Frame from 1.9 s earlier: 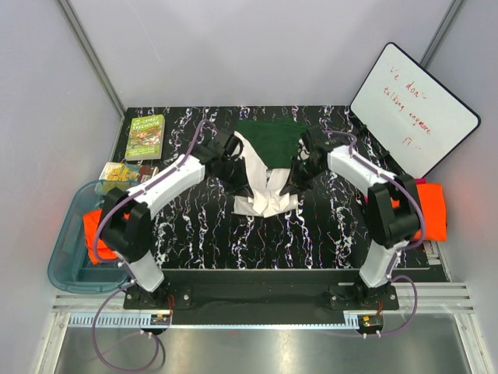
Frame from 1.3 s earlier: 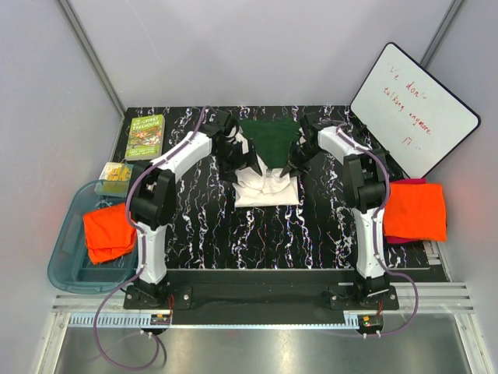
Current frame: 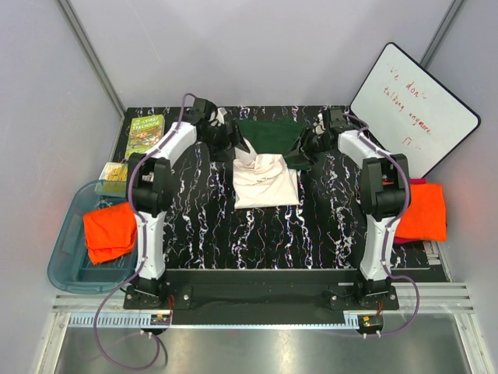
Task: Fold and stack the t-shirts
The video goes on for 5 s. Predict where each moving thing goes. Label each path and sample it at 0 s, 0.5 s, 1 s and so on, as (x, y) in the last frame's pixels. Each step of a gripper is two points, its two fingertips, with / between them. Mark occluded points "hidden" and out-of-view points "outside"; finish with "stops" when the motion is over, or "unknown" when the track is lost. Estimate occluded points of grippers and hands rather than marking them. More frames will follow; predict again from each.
robot's left gripper: (232, 161)/(250, 151) (232, 167)/(250, 157) (242, 165)/(244, 164) (244, 163)/(244, 163) (244, 163)/(244, 163) (234, 162)/(251, 152) (220, 179)/(239, 170) (230, 210)/(247, 202) (242, 206)/(242, 206) (238, 214)/(238, 214) (246, 156)/(246, 156)
robot's right gripper: (285, 156)/(292, 162) (288, 160)/(295, 165) (283, 155)/(290, 160) (278, 162)/(279, 163) (288, 154)/(288, 154) (290, 153)/(293, 154) (292, 160)/(303, 167) (290, 197)/(300, 205) (285, 202)/(285, 202) (286, 208)/(286, 208) (284, 159)/(284, 159)

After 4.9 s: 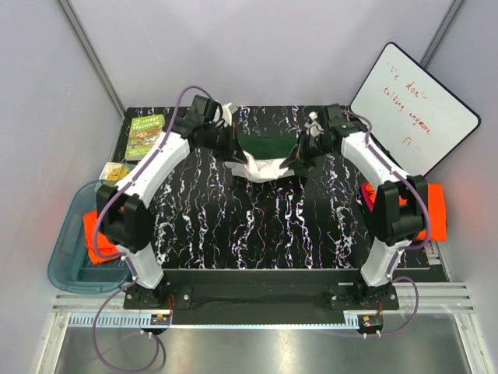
white and green t-shirt: (269, 157) (271, 159) (276, 153) (277, 151) (277, 150) (279, 148) (279, 148) (274, 174) (271, 202) (275, 218) (275, 218)
robot's left gripper: (246, 161)/(246, 161) (245, 149)/(246, 148) (236, 150)/(251, 139) (229, 173)/(245, 162) (240, 155)/(255, 144) (239, 153)/(252, 139) (232, 159)/(247, 148) (216, 161)/(235, 153) (203, 172)/(224, 166) (208, 188)/(230, 186) (249, 186)/(269, 187)
robot's right gripper: (282, 167)/(282, 167) (284, 146)/(284, 146) (284, 133)/(285, 134) (288, 127)/(298, 138) (296, 127)/(301, 132) (281, 125)/(281, 125) (280, 132)/(280, 132) (283, 141)/(283, 141) (276, 194)/(277, 194) (304, 167)/(322, 172) (348, 188)/(376, 188)

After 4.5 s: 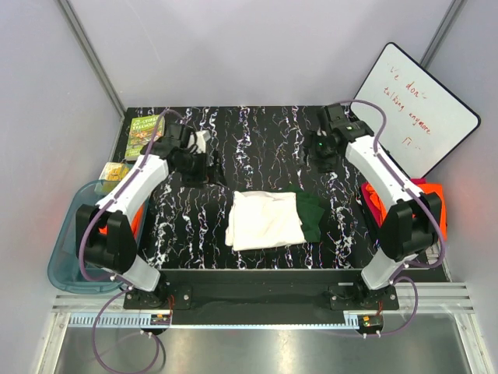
white and green t-shirt: (275, 218) (275, 218) (275, 218) (275, 218) (275, 218) (275, 218) (275, 218) (275, 218) (275, 218) (274, 216) (258, 202)
folded orange t-shirt: (408, 210) (408, 210) (408, 210) (411, 211) (409, 209) (355, 187) (350, 183) stops
folded magenta t-shirt: (400, 211) (400, 211) (400, 211) (403, 211) (402, 208) (349, 187) (343, 184) stops
robot's left gripper: (205, 187)/(227, 185) (248, 185)/(268, 186) (251, 189)/(270, 190) (251, 189)/(271, 190) (249, 192)/(269, 193) (247, 191)/(267, 192) (242, 194)/(262, 194) (237, 203)/(257, 204) (224, 207)/(246, 208) (241, 212)/(241, 212) (221, 198)/(221, 198)
robot's right gripper: (299, 165)/(317, 170) (346, 188)/(374, 188) (354, 215)/(375, 209) (373, 221)/(377, 219) (376, 211)/(376, 211) (321, 195)/(321, 195) (305, 190)/(321, 186) (294, 185)/(321, 193) (293, 215)/(314, 231) (290, 219)/(310, 235) (282, 207)/(303, 222)

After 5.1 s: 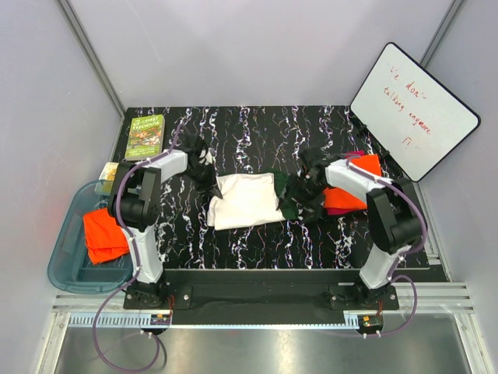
white and green t-shirt: (254, 199) (253, 199) (245, 200) (252, 198) (273, 184) (322, 166) (330, 178) (335, 171) (337, 172) (341, 174) (349, 176)
robot's left gripper: (221, 198)/(221, 198) (221, 197)/(221, 197) (220, 197)/(220, 197) (213, 197)/(231, 191) (210, 194)/(231, 189) (210, 194)/(231, 189) stops
robot's right gripper: (278, 208)/(299, 222) (269, 203)/(291, 215) (267, 206)/(270, 207) (280, 196)/(282, 197) (296, 179)/(298, 179) (346, 159)/(349, 160) (359, 191)/(362, 191) (363, 168)/(366, 168) (364, 186)/(367, 186) (371, 182)/(375, 183) (368, 178)/(396, 184)

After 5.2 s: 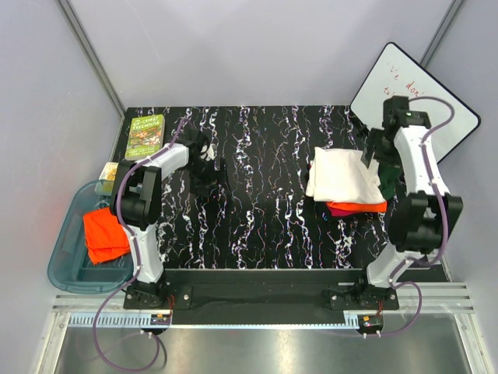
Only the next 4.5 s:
white and green t-shirt: (351, 176) (351, 176) (351, 176) (351, 178) (351, 178) (355, 178) (364, 180) (387, 185) (399, 187) (398, 187)
folded orange t-shirt: (352, 185) (352, 185) (352, 185) (352, 185) (352, 185) (354, 185) (363, 187) (386, 191) (399, 193) (398, 192)
folded magenta t-shirt: (344, 185) (344, 185) (344, 185) (344, 185) (344, 185) (345, 185) (354, 187) hidden hidden (387, 192)
robot's left gripper: (209, 198)/(230, 192) (209, 199)/(230, 194) (208, 199)/(229, 195) (205, 202)/(227, 198) (197, 199)/(220, 197) (194, 205)/(218, 203) (193, 209)/(217, 207) (193, 209)/(217, 207) (193, 209)/(216, 207) (191, 201)/(215, 200)
robot's right gripper: (369, 165)/(397, 174) (335, 161)/(335, 161) (315, 189)/(315, 189) (316, 188)/(316, 189) (296, 168)/(296, 168) (307, 191)/(307, 191) (313, 193)/(313, 193) (351, 202)/(351, 202) (342, 195)/(357, 196) (301, 154)/(327, 157)

